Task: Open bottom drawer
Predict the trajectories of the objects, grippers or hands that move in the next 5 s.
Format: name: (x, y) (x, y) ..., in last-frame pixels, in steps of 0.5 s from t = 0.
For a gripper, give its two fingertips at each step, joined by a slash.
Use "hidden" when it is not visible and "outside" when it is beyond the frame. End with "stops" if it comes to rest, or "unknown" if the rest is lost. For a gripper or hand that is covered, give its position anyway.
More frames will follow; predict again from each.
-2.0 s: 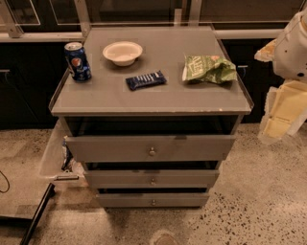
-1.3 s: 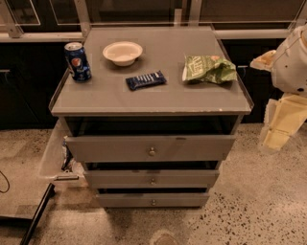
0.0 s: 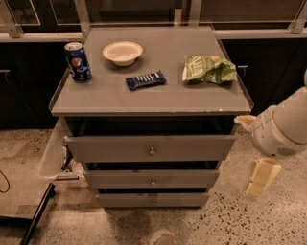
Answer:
robot gripper with yellow fingers: (235, 120)/(250, 197) (230, 128)/(245, 202) (224, 134)/(240, 207) (216, 148)/(228, 217) (209, 159)/(220, 223) (203, 167)/(213, 229) (201, 173)/(210, 233) (199, 179)/(207, 234) (197, 182)/(206, 235) (195, 183)/(205, 235) (194, 185)/(204, 236)

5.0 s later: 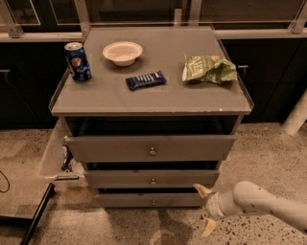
robot gripper with yellow fingers: (194, 185)/(204, 236) (191, 189)/(199, 237) (185, 189)/(192, 235) (185, 190)/(191, 235) (187, 193)/(189, 237) (187, 192)/(188, 234) (184, 188)/(185, 228) (182, 188)/(183, 228) (181, 189)/(181, 226) (181, 190)/(179, 224) (181, 190)/(179, 223)

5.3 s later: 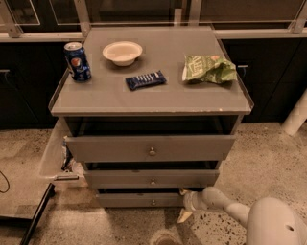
gray drawer with round knob: (153, 189) (153, 190) (153, 192) (153, 194) (153, 195) (153, 195) (153, 197) (153, 201) (153, 205) stops
robot gripper with yellow fingers: (180, 190)/(178, 222) (178, 191)/(176, 214) (175, 192)/(174, 205) (174, 194)/(174, 210) (173, 196)/(175, 215) (176, 196)/(177, 217) (180, 201)/(180, 215) (181, 207)/(181, 217) (181, 212)/(182, 220) (181, 211)/(182, 226) (180, 210)/(182, 233)

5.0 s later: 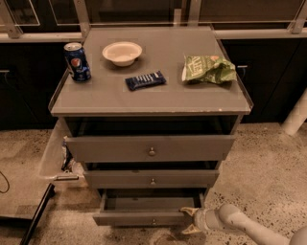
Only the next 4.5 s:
gray drawer with round knob: (153, 204) (153, 202) (153, 202) (153, 204) (153, 207) (153, 211) stops
robot gripper with yellow fingers: (180, 210)/(182, 233) (182, 198)/(187, 241) (182, 199)/(187, 241) (180, 205)/(181, 232) (180, 212)/(180, 229) (181, 217)/(181, 230) (181, 217)/(181, 231) (182, 216)/(182, 233) (185, 203)/(189, 243) (185, 204)/(193, 243)

